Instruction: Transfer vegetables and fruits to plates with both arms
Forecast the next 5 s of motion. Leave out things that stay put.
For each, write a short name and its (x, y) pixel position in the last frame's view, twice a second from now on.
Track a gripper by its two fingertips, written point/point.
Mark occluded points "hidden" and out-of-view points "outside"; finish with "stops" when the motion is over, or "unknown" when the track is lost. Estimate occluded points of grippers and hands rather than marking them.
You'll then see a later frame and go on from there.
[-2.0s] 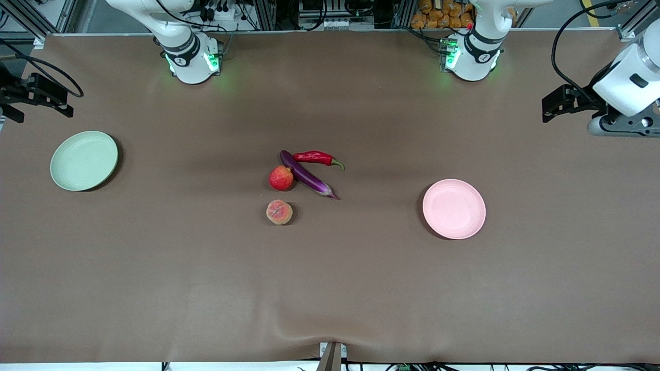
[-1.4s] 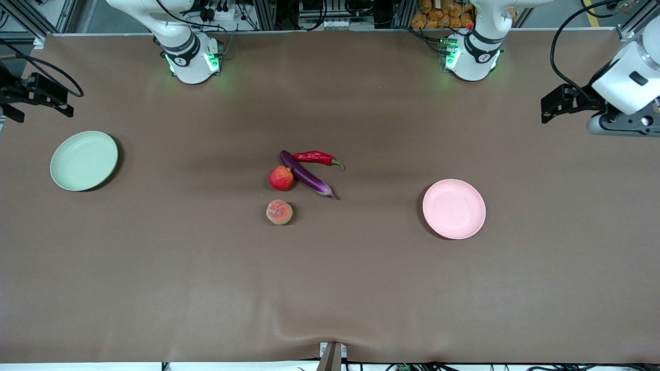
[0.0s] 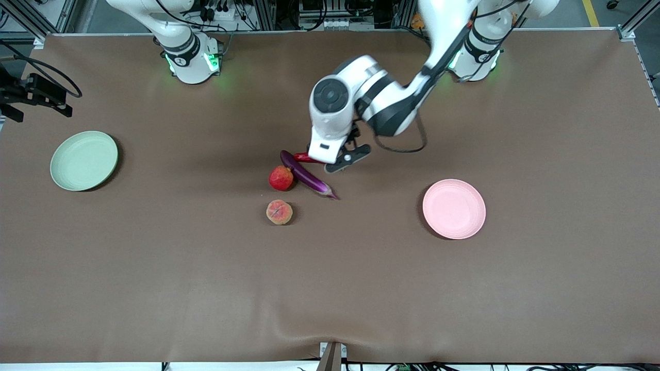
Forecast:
purple eggplant: (307, 175) (307, 175) (307, 175) (312, 177) (323, 182) (344, 190) (413, 218) (449, 220) (450, 205) stops
robot's left gripper: (320, 156)/(345, 142) (319, 189)/(338, 171) (319, 196)/(335, 177) (318, 199)/(332, 180) (326, 198)/(332, 191) (358, 209)/(364, 201) (443, 236)/(445, 225) (483, 239)/(485, 229) (477, 220)/(480, 211) (481, 220)/(486, 206) (481, 226)/(489, 200)
robot's right gripper: (25, 118)/(70, 113) (25, 118)/(70, 113) (26, 120)/(71, 115) (27, 120)/(71, 115) (32, 126)/(76, 121) (45, 137)/(86, 132) (73, 154)/(110, 149) (175, 178)/(209, 180) (240, 202)/(270, 207) (265, 211)/(293, 215) (263, 210)/(290, 214)

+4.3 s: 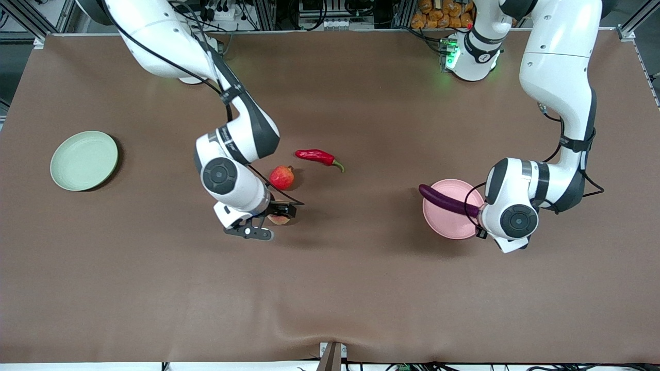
red chili pepper: (318, 158) (318, 158) (318, 158) (318, 158) (318, 158) (318, 158) (318, 158) (318, 158) (318, 159) (316, 161) (331, 167)
pink-yellow peach: (279, 212) (279, 212) (275, 214) (258, 213) (160, 192) (92, 174) (84, 161) (75, 148) (77, 142) stops
robot's left gripper: (480, 219)/(483, 210) (480, 226)/(488, 200) (485, 231)/(493, 203) (502, 248)/(507, 217) (492, 256)/(484, 222) (409, 230)/(411, 198) (340, 184)/(354, 159) (311, 156)/(327, 135) (316, 168)/(330, 147) (317, 166)/(327, 152) (318, 168)/(324, 161)
robot's right gripper: (260, 211)/(289, 215) (262, 209)/(289, 213) (268, 209)/(294, 213) (253, 211)/(277, 216) (146, 200)/(174, 202) (72, 167)/(94, 167) (52, 143)/(72, 143) (63, 142)/(82, 142) (47, 150)/(70, 148) (50, 172)/(75, 166) (102, 177)/(129, 179)

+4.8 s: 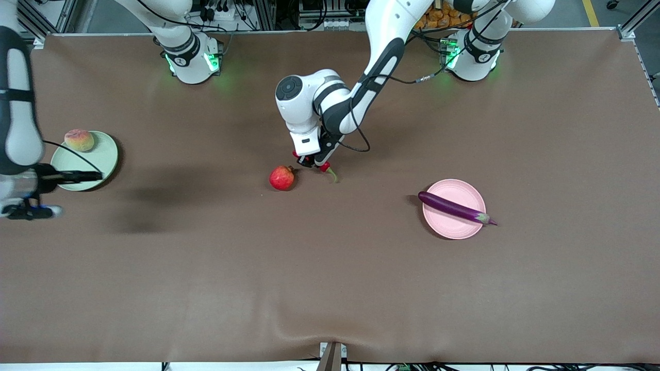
red chili pepper: (315, 163) (361, 174) (402, 184) (425, 189) (448, 195) (466, 200) (461, 201) (460, 199) stops
red pomegranate: (282, 178) (282, 178) (282, 178) (282, 178) (282, 178) (281, 178) (275, 182) (220, 184) (137, 178) (81, 168) (80, 165)
robot's left gripper: (316, 165)/(321, 158) (342, 175)/(349, 167) (424, 193)/(430, 184) (468, 192)/(474, 183) (484, 200)/(488, 191) (477, 206)/(479, 196) (472, 205)/(473, 195) (470, 202)/(472, 192) (469, 202)/(472, 193) (466, 209)/(472, 187) (469, 213)/(481, 187)
robot's right gripper: (73, 177)/(100, 176) (142, 175)/(168, 183) (226, 168)/(253, 180) (268, 157)/(289, 174) (280, 160)/(299, 178) (275, 162)/(295, 179) (273, 170)/(288, 183) (231, 172)/(249, 185) (128, 167)/(151, 176) (72, 158)/(92, 163) (69, 150)/(86, 154)

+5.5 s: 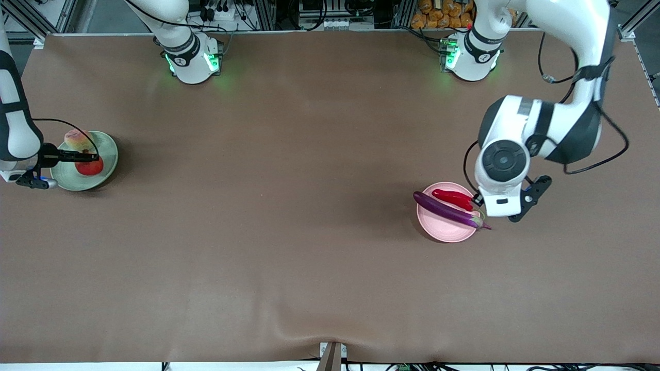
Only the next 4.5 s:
robot's left gripper: (482, 199)/(503, 173) (520, 182)/(549, 160) (524, 166)/(556, 148) (538, 123)/(580, 119) (539, 99)/(585, 98) (555, 95)/(602, 95) (554, 104)/(601, 104) stops
robot's right gripper: (79, 154)/(96, 157) (63, 170)/(87, 168) (62, 210)/(98, 197) (52, 201)/(94, 187) (29, 135)/(75, 124) (29, 131)/(74, 122) (19, 135)/(65, 126) (21, 131)/(66, 122) stops

